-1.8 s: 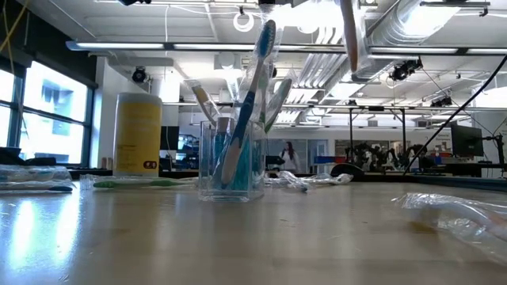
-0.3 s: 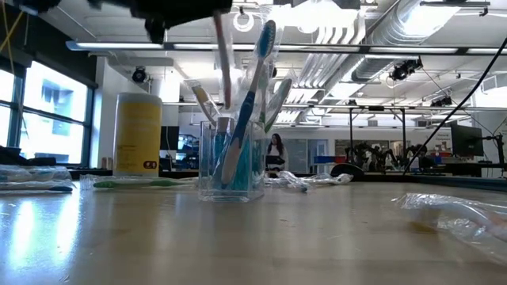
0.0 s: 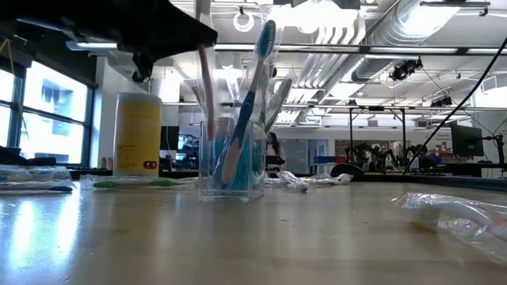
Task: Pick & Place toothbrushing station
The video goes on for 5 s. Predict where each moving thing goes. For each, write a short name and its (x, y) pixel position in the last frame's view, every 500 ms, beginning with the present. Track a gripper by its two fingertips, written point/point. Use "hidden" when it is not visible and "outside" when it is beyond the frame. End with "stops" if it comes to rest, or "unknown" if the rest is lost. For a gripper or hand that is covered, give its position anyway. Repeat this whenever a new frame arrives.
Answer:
wrapped orange toothbrush: (205, 63) (207, 96) (206, 107) (208, 117) (210, 126) stops
wrapped green toothbrush: (144, 183) (144, 183) (144, 183) (144, 183) (144, 183) (144, 183) (150, 183) (154, 182) (158, 113) hidden hidden
robot's left gripper: (216, 38)/(216, 37) (220, 71)/(220, 68) (218, 56)/(220, 43) (190, 41)/(191, 33) (141, 120)/(146, 120) (155, 162)/(160, 163) (149, 191)/(154, 193) (150, 195)/(151, 195) (162, 133)/(163, 133) (168, 40)/(168, 40) outside
robot's right gripper: outside outside/(352, 9) outside/(352, 12) (372, 4)/(354, 17) (371, 10)/(353, 21) (362, 16)/(346, 30) (359, 44)/(342, 55) (356, 92)/(337, 96) (370, 101)/(346, 109) (381, 103)/(353, 113) (354, 44)/(325, 61)

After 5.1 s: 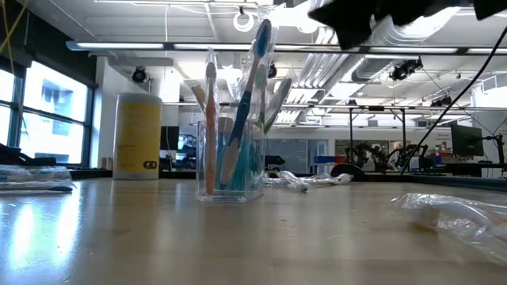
wrapped orange toothbrush: (211, 128) (211, 128) (211, 128) (211, 128) (211, 128) (211, 128) (211, 128) (224, 128) stops
wrapped green toothbrush: hidden hidden hidden (261, 6) (273, 13) (281, 21) (280, 67) (277, 93) (276, 101) (276, 101) (284, 71)
clear toothbrush holder: (230, 162) (230, 162) (230, 162) (230, 162) (230, 162) (230, 162) (230, 162) (243, 161) (246, 161) stops
wrapped blue and white toothbrush: (245, 105) (245, 105) (245, 105) (245, 105) (245, 105) (245, 105) (245, 105) (266, 104) (270, 104) stops
robot's left gripper: outside outside outside outside outside outside outside (268, 5)/outside (263, 16)/(272, 9) (263, 18)/(271, 12) (261, 21)/(269, 16)
robot's right gripper: outside/(309, 15) outside outside outside outside outside (265, 64)/(265, 64) (261, 98)/(261, 98) (260, 108)/(260, 108) (262, 106)/(262, 106) (273, 51)/(273, 51)

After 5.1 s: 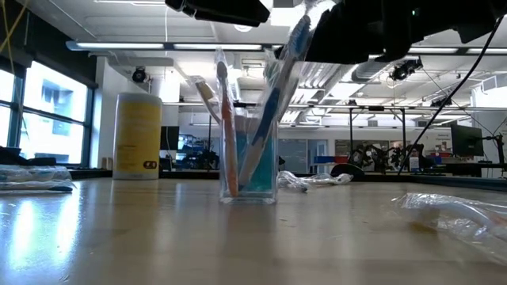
wrapped orange toothbrush: (227, 129) (227, 129) (227, 129) (230, 129) (242, 129) (250, 130) stops
wrapped green toothbrush: (285, 65) (289, 45) (292, 28) (292, 48) (294, 88) (296, 107) stops
clear toothbrush holder: (249, 161) (249, 161) (249, 161) (251, 161) (263, 161) (270, 161) stops
wrapped blue and white toothbrush: (272, 102) (272, 101) (272, 101) (275, 101) (292, 105) (303, 107) stops
robot's left gripper: (261, 21)/(269, 16) (248, 46)/(252, 45) (228, 72)/(230, 75) (230, 44)/(231, 40) (226, 38)/(228, 35) (226, 39)/(228, 35) (224, 41)/(227, 37) (203, 60)/(208, 55) (70, 120)/(70, 118) outside/(14, 119) (22, 118)/(28, 133)
robot's right gripper: (275, 56)/(275, 56) (277, 37)/(277, 37) outside (278, 40)/(277, 41) (279, 88)/(278, 88) (286, 98)/(283, 99) (287, 90)/(275, 91) (287, 49)/(282, 44) (317, 11)/(314, 6) (322, 28)/(320, 22) (322, 27)/(321, 23)

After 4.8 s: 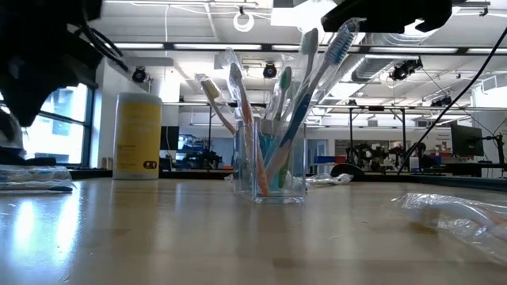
wrapped blue and white toothbrush: (25, 173) (25, 173) (25, 173) (34, 174) (83, 115) (141, 42) (207, 10) (240, 7) (275, 15) (281, 20) (281, 22)
robot's left gripper: (14, 108)/(25, 122) (25, 153)/(28, 166) (10, 176)/(15, 188) (24, 185)/(25, 186) (105, 145)/(105, 145) (184, 24)/(184, 24) outside outside outside outside outside
robot's right gripper: (322, 27)/(320, 23) (324, 30)/(322, 27) (324, 31)/(322, 27) (326, 35)/(323, 31) (332, 34)/(336, 27) (355, 28)/(368, 13) outside outside outside outside outside

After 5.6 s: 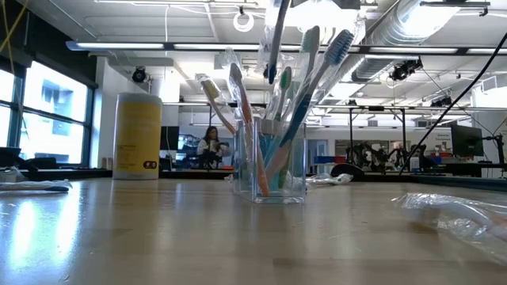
wrapped blue and white toothbrush: (280, 25) (282, 30) (284, 36) (284, 48) (274, 82) (269, 94) (264, 107) (262, 112) stops
robot's left gripper: outside outside outside outside outside outside outside (31, 83)/(51, 82) outside outside outside
robot's right gripper: outside outside outside outside (251, 23)/(251, 27) (252, 49)/(250, 57) outside/(266, 9) outside outside outside outside

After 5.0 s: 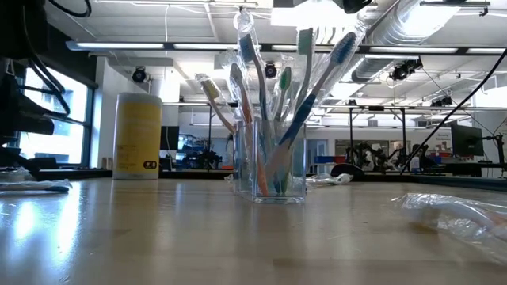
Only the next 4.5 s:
wrapped dark blue toothbrush: (10, 176) (75, 123) hidden hidden hidden hidden hidden (328, 5) (375, 24) (330, 47)
wrapped blue-tipped toothbrush: (29, 187) (44, 186) (51, 186) stops
robot's left gripper: outside (51, 159)/(55, 159) (145, 18)/(146, 16) outside outside outside outside outside outside outside
robot's right gripper: outside outside outside outside outside outside outside outside outside (319, 4)/(319, 5)

